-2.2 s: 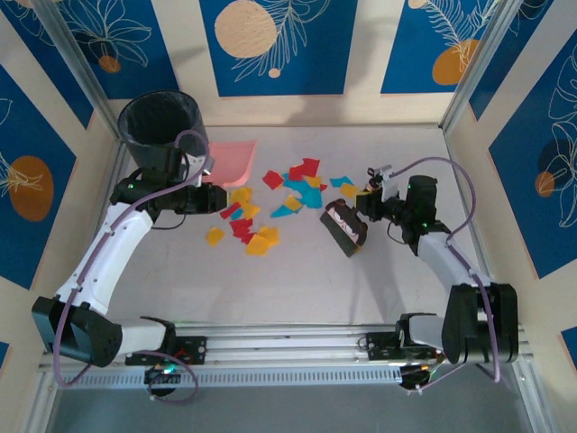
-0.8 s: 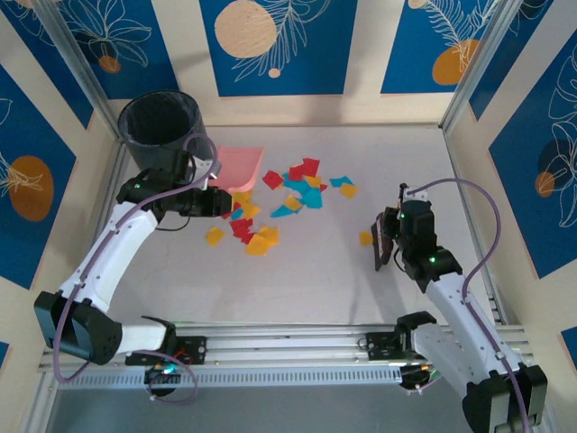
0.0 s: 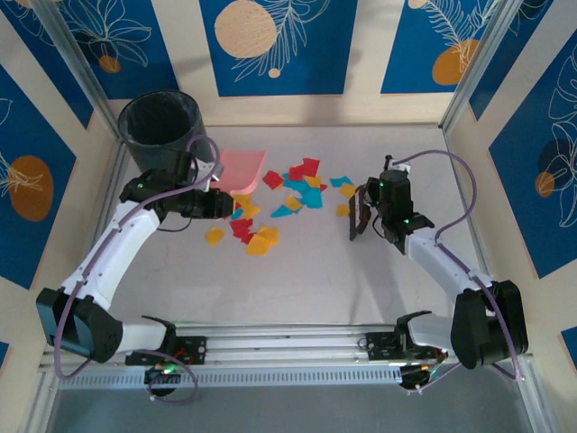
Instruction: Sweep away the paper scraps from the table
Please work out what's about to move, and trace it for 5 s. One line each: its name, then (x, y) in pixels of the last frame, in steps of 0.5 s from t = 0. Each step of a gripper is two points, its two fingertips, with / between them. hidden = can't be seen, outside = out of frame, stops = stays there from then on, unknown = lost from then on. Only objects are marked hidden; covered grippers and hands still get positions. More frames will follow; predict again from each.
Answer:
pink dustpan: (237, 175) (249, 185) (255, 190) (263, 198) (275, 211) (290, 225) (301, 231) (304, 234) (307, 234) stops
brown hand brush: (361, 209) (347, 196) (323, 188) (337, 191) (346, 196) (369, 178) (383, 178) (371, 177) (358, 183) (350, 194) (345, 205)
yellow paper scrap: (343, 210) hidden (339, 210) (343, 211) (352, 214) (352, 214) (352, 214) (352, 214) (352, 214) (348, 220) (342, 227)
yellow paper scrap: (348, 190) hidden (348, 190) (352, 190) (360, 192) (358, 193) (358, 193) (358, 193) (353, 196) (345, 205) (337, 216)
blue paper scrap: (341, 182) (341, 182) (343, 182) (347, 182) (353, 183) (354, 183) (354, 183) (354, 183) (350, 185) hidden hidden
blue paper scrap: (311, 198) (311, 198) (311, 198) (325, 200) (337, 206) (339, 207) (339, 207) (339, 207) (337, 210) (329, 214) (320, 220)
blue paper scrap: (299, 186) (299, 186) (299, 186) (312, 186) (323, 189) (324, 190) (325, 190) (325, 190) (324, 190) (320, 192) (316, 193)
yellow paper scrap: (313, 181) (313, 181) hidden (326, 180) (335, 183) (337, 184) (337, 184) (337, 184) (336, 183) (333, 186) (331, 190)
red paper scrap: (322, 188) (322, 188) hidden hidden hidden (343, 192) (343, 192) (343, 192) (341, 193) hidden hidden
robot's left gripper: (228, 209)/(234, 208) (236, 217)/(243, 217) (240, 221)/(246, 222) (245, 226)/(251, 228) (251, 235)/(257, 238) (263, 244)/(268, 248) (275, 246)/(280, 250) (277, 247)/(282, 251) (279, 248)/(284, 252) (282, 248)/(287, 252) (284, 247)/(289, 251)
robot's right gripper: (374, 181)/(381, 183) (364, 167)/(370, 168) (344, 158)/(349, 160) (352, 163)/(358, 165) (363, 166)/(369, 167) (374, 151)/(381, 151) (388, 151)/(395, 150) (368, 155)/(375, 153) (354, 164)/(360, 161) (343, 176)/(350, 173) (336, 184)/(342, 181)

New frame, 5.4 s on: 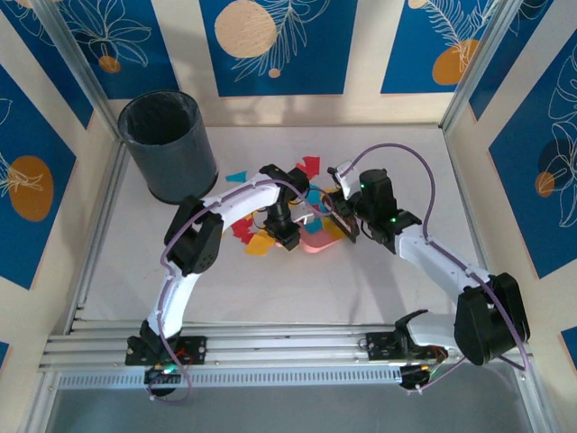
pink dustpan: (313, 232) (312, 233) (311, 235) (311, 235) (312, 235) (312, 235) (312, 237) (312, 238) (312, 235) (293, 197) (274, 159)
yellow paper scrap: (337, 233) (335, 235) (334, 237) (333, 237) (330, 239) (328, 240) (328, 242) (328, 243) (328, 239) (308, 197) (289, 154)
yellow paper scrap: (330, 225) (329, 227) (327, 229) (326, 230) (325, 235) (324, 239) (324, 240) (324, 241) (324, 238) (304, 197) (284, 156)
blue paper scrap: hidden hidden hidden (325, 216) (321, 222) (319, 226) (319, 226) (319, 227) (317, 226) (296, 186) (274, 146)
blue paper scrap: (313, 224) (312, 225) (311, 226) (311, 226) (309, 230) (307, 233) (307, 235) (307, 235) (307, 233) (287, 197) (267, 161)
robot's left gripper: (285, 247)/(290, 251) (284, 248)/(289, 252) (282, 252)/(286, 256) (284, 250)/(289, 254) (285, 250)/(290, 254) (286, 251)/(290, 255) (285, 253)/(290, 257) (285, 254)/(290, 258) (286, 250)/(290, 254) (287, 229)/(292, 234) (267, 195)/(273, 197)
robot's right gripper: (332, 191)/(338, 187) (335, 189)/(342, 185) (349, 193)/(357, 191) (344, 186)/(351, 184) (332, 191)/(339, 188) (336, 191)/(343, 189) (340, 192)/(347, 190) (334, 194)/(341, 192) (346, 190)/(353, 188) (365, 189)/(373, 188) (358, 194)/(365, 193)

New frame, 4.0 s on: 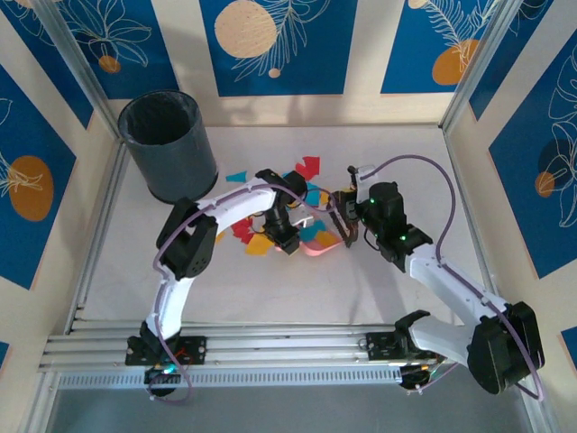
pink dustpan: (312, 235) (293, 197) (274, 159) (247, 124) (216, 100) (197, 94) (188, 92) (185, 91) (179, 90) (171, 88) (166, 86)
brown hand brush: (344, 216) (346, 219) (347, 222) (347, 225) (346, 229) stops
yellow paper scrap: (328, 239) (308, 197) (289, 154) (257, 122) (220, 106) (199, 106) (188, 106) hidden hidden hidden hidden
yellow paper scrap: (324, 238) (304, 197) (284, 156) (254, 125) (218, 109) (197, 108) (187, 108) hidden hidden hidden hidden
blue paper scrap: (317, 226) (296, 186) (274, 146) (245, 111) (213, 90) (191, 91) (180, 93) (179, 97) hidden hidden hidden
blue paper scrap: (307, 233) (287, 197) (267, 161) (239, 129) (208, 107) (189, 101) (179, 100) (178, 103) hidden hidden hidden
robot's left gripper: (286, 250)/(291, 254) (287, 230)/(292, 234) (268, 195)/(274, 198) (235, 159)/(241, 159) (219, 137)/(224, 135) (208, 131)/(211, 127) (203, 128)/(204, 122) (202, 123)/(201, 118) (199, 120)/(196, 113) (193, 112)/(188, 106) (190, 108)/(185, 103)
robot's right gripper: (345, 190)/(352, 188) (366, 189)/(373, 188) (359, 194)/(366, 193) (355, 196)/(362, 195) (353, 199)/(360, 198) stops

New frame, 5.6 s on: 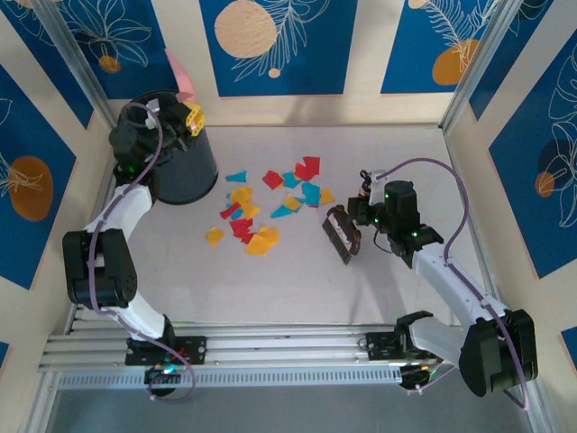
pink dustpan: (182, 83) (187, 108) (192, 133) (198, 146) (205, 151) (223, 160) (241, 179) (260, 198) (275, 228) (286, 248) (290, 250)
brown hand brush: (343, 230) (312, 228) (281, 226) (258, 227) (264, 228) (286, 224) (309, 220) (333, 216) (363, 218) (380, 220) (372, 219)
blue paper scrap: (310, 194) hidden hidden hidden hidden hidden hidden (331, 175) stops
yellow paper scrap: (326, 197) hidden hidden hidden hidden hidden hidden (344, 184) stops
yellow paper scrap: (292, 203) (292, 203) (292, 203) (292, 203) (293, 202) (298, 199) (312, 194) (325, 188) stops
blue paper scrap: (285, 210) (285, 210) (285, 210) (285, 210) (286, 210) (292, 207) hidden hidden hidden (334, 197) (334, 197)
yellow paper scrap: (258, 245) (258, 245) (258, 245) (258, 245) (261, 244) (280, 240) (303, 239) (326, 237) (332, 236) stops
yellow paper scrap: (269, 235) hidden hidden hidden hidden hidden hidden (345, 230) stops
red paper scrap: (241, 227) (241, 227) (241, 227) hidden (245, 226) (266, 219) (291, 216) (315, 213) (322, 212) stops
red paper scrap: (248, 237) (248, 237) (248, 237) hidden hidden hidden hidden (325, 226) stops
red paper strip: (230, 211) (230, 211) (230, 211) (230, 211) (232, 211) (241, 210) hidden hidden hidden (262, 210) hidden
blue paper scrap: (237, 214) (237, 214) (237, 214) (237, 214) (239, 213) (249, 207) hidden hidden hidden hidden hidden
robot's left gripper: (203, 113)/(200, 107) (202, 129)/(205, 125) (196, 174)/(202, 172) (197, 184)/(203, 184) (202, 188)/(208, 188) (216, 196)/(222, 197) (231, 211)/(237, 213) (234, 225)/(240, 228) (249, 254)/(254, 259) (255, 265)/(259, 270) (261, 260)/(265, 265)
robot's right gripper: (350, 199)/(357, 198) (343, 194)/(349, 194) (301, 189)/(306, 189) (270, 187)/(274, 188) (276, 192)/(281, 193) (306, 188)/(311, 189) (339, 185)/(346, 186) (351, 185)/(357, 186) (378, 187)/(386, 187) (385, 191)/(393, 191) (371, 190)/(379, 189)

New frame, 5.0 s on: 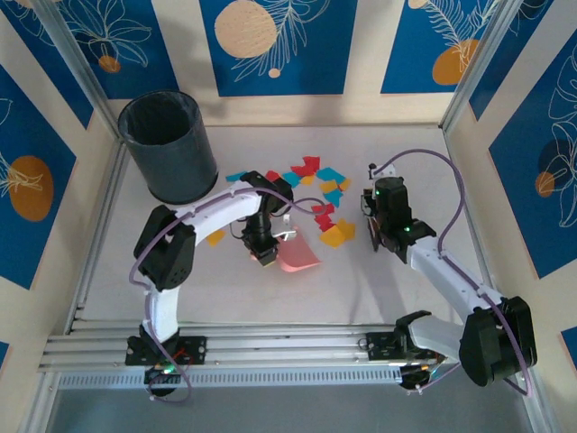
pink dustpan: (290, 250) (296, 247) (303, 244) (303, 244) (304, 244) (294, 246) (288, 242) (290, 238) (293, 237) (296, 237) (298, 236)
brown hand brush: (372, 219) (362, 217) (346, 216) (341, 222) (336, 228) (334, 229) (336, 210) (334, 204) (328, 209) (322, 214) (319, 218)
yellow paper scrap: (333, 236) (333, 236) (325, 241) (317, 243) (308, 245) (298, 247) (293, 243) stops
yellow paper scrap: (345, 230) (345, 230) (335, 233) (326, 237) (317, 241) (306, 245) (300, 241) stops
red paper scrap: (323, 212) (323, 212) (321, 214) (316, 215) (312, 215) (312, 217) (313, 219) (314, 219) (310, 222) (306, 224) (304, 226)
red paper scrap: (326, 226) (326, 226) (316, 230) (312, 232) (307, 233) (298, 238) (293, 234) stops
robot's left gripper: (261, 260)/(265, 265) (266, 257)/(270, 262) (273, 254)/(277, 258) (274, 253)/(278, 257) (274, 253)/(278, 257) (264, 257)/(268, 261) (258, 255)/(263, 259) (260, 253)/(265, 256) (265, 250)/(269, 254) stops
robot's right gripper: (372, 190)/(379, 190) (358, 190)/(365, 188) (341, 191)/(348, 189) (333, 195)/(339, 192) (331, 200)/(337, 197) (331, 201)/(337, 198) (335, 183)/(342, 181) (332, 178)/(338, 175) (324, 182)/(331, 180) (319, 186)/(325, 183) (318, 188)/(324, 186)

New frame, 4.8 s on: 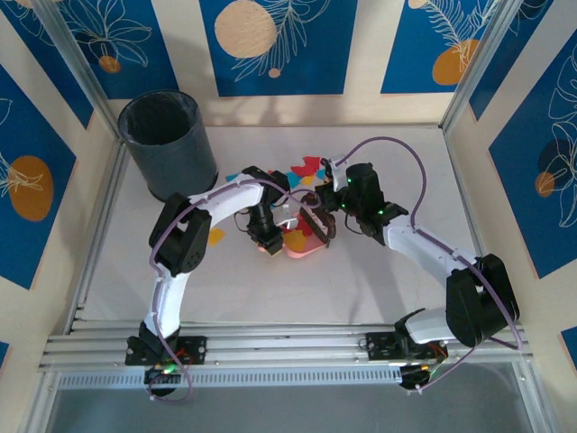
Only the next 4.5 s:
pink dustpan: (298, 236) (298, 236) (298, 225) (298, 211) (285, 183) (260, 149) (225, 124) (189, 100) (180, 97) (181, 93)
brown hand brush: (318, 217) (320, 218) (329, 219) (340, 220) (344, 220) stops
yellow paper scrap: (293, 240) (294, 240) (293, 230) (292, 217) (278, 190) (254, 156) (222, 132) (189, 108) (179, 107) (176, 107)
yellow paper scrap: (298, 239) (298, 239) (297, 228) (296, 215) (283, 187) (258, 153) (225, 129) (192, 106) (180, 105) (178, 106)
red paper scrap: (304, 226) (305, 226) (304, 215) (303, 200) (286, 171) (256, 136) (218, 115) (179, 95) (173, 93) (173, 92)
red paper scrap: (290, 231) (291, 231) (288, 221) (285, 209) (270, 183) (245, 149) (211, 125) (177, 101) (170, 99) (171, 98)
robot's left gripper: (268, 251)/(272, 255) (269, 251)/(273, 254) (270, 248)/(275, 252) (269, 239)/(273, 242) (259, 215)/(264, 218) (243, 179)/(249, 180) (216, 147)/(221, 146) (199, 138)/(203, 134) (197, 129)/(198, 124) (197, 124)/(196, 118)
robot's right gripper: (318, 187)/(324, 185) (320, 188)/(326, 186) (329, 184)/(336, 182) (347, 186)/(354, 185) (349, 189)/(357, 188) (348, 190)/(355, 188) stops

